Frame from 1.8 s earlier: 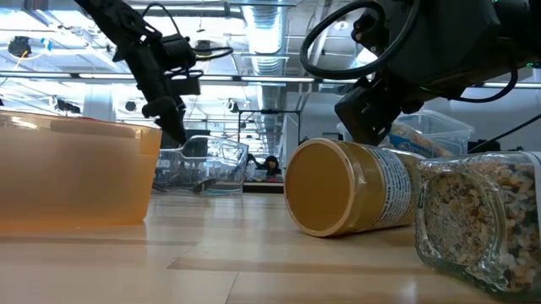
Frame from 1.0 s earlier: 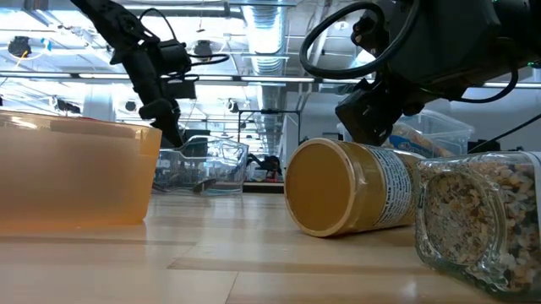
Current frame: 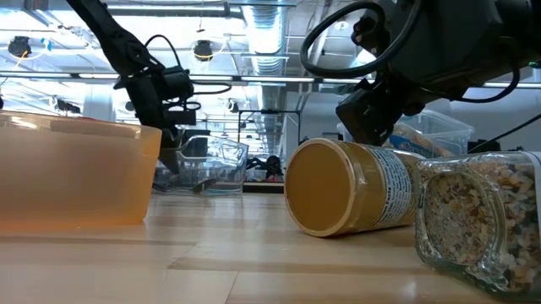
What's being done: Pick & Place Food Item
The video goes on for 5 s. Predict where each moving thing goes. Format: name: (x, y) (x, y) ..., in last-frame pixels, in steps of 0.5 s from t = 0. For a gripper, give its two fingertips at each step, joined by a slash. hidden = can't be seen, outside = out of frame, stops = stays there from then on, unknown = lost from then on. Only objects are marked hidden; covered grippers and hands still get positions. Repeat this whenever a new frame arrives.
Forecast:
robot's left gripper: (177, 174)/(176, 174) (175, 175)/(175, 175) (176, 175)/(175, 175) (176, 175)/(176, 175) (186, 155)/(185, 156) (191, 84)/(191, 83) (204, 33)/(202, 31) outside outside outside outside
robot's right gripper: (343, 113)/(350, 107) (343, 113)/(350, 107) (343, 117)/(350, 110) (343, 117)/(350, 111) (343, 118)/(350, 111) (342, 119)/(349, 112) (342, 120)/(349, 114) (343, 121)/(350, 114) (348, 118)/(353, 112) (368, 103)/(374, 93) (373, 124)/(369, 112)

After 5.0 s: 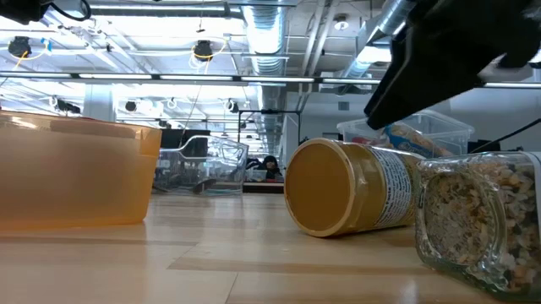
jar with gold lid: (357, 187) (357, 187) (351, 187) (348, 186) (347, 185) (346, 183) (344, 123) (341, 47) (342, 43) (337, 43) (336, 44)
robot's left gripper: outside outside outside outside outside outside outside outside outside outside (294, 8)/(270, 17)
robot's right gripper: (373, 124)/(369, 112) (390, 139)/(372, 130) (400, 176)/(376, 163) (427, 210)/(392, 192) (418, 211)/(390, 194) (410, 208)/(386, 192) (383, 164)/(365, 150) (380, 73)/(373, 65) (380, 72)/(376, 63) stops

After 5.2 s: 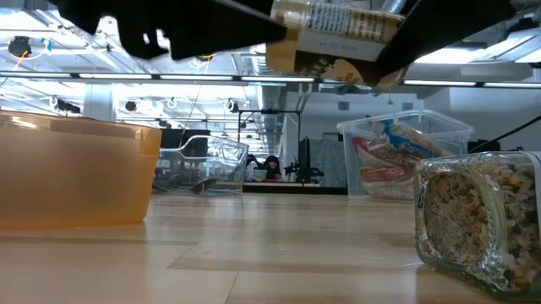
jar with gold lid: (336, 44) (336, 45) (336, 47) (336, 49) (336, 50) (338, 50) (340, 51) (341, 53) (343, 53) (317, 56) (242, 67)
robot's left gripper: (305, 18)/(283, 29) (305, 14)/(293, 20) (305, 15)/(294, 19) (304, 24)/(293, 30) (306, 45)/(297, 35) (308, 45)/(297, 24) (306, 59)/(298, 33) (308, 69)/(301, 34) (307, 69)/(301, 37) (303, 64)/(297, 41) (231, 68)/(218, 54)
robot's right gripper: (376, 69)/(373, 62) (377, 70)/(374, 62) (378, 70)/(374, 62) (377, 70)/(374, 62) (377, 70)/(374, 61) (378, 70)/(374, 61) (379, 69)/(376, 60) (380, 70)/(376, 60) (380, 70)/(376, 60) (379, 71)/(377, 60) (401, 89)/(405, 69)

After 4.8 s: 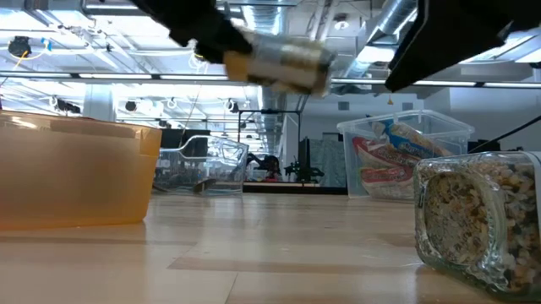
jar with gold lid: (278, 62) (187, 74) (79, 41) (3, 44) hidden hidden hidden hidden hidden hidden hidden
robot's left gripper: (261, 63)/(252, 48) (181, 74)/(162, 56) (89, 43)/outside outside outside outside outside outside outside outside outside
robot's right gripper: (392, 85)/(392, 68) (403, 88)/(408, 69) (408, 87)/(414, 68) (409, 87)/(415, 68) (410, 87)/(415, 69) (409, 87)/(415, 69) (409, 87)/(415, 69) (408, 86)/(414, 69) (408, 86)/(414, 69) (434, 88)/(431, 70) (539, 103)/(494, 92)

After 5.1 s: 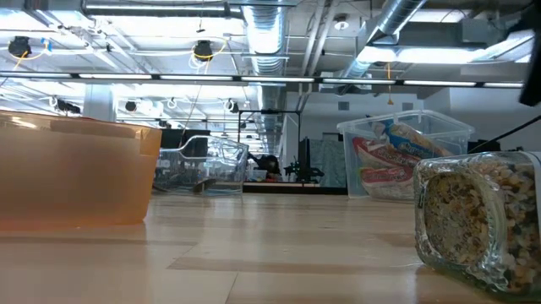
square glass spice jar: (495, 224) (495, 224) (495, 224) (495, 224) (474, 221) (386, 209) (359, 204) (359, 204) (374, 204) (394, 203) (399, 201)
robot's right gripper: outside/(523, 101) outside outside/(458, 96) outside/(468, 142) outside (418, 194)/(404, 160) (379, 186)/(393, 161) (321, 93)/(366, 130) (307, 152)/(360, 179) (365, 226)/(406, 211) (417, 226)/(438, 198)

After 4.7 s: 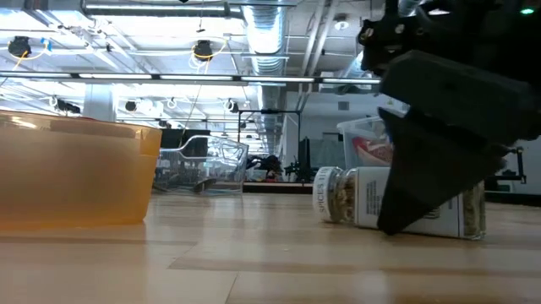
square glass spice jar: (400, 202) (398, 201) (396, 199) (395, 114) hidden hidden hidden hidden hidden hidden hidden
robot's right gripper: (390, 225)/(421, 202) (425, 228)/(445, 199) (425, 217)/(435, 203) (421, 157)/(431, 153) outside outside outside outside outside outside outside

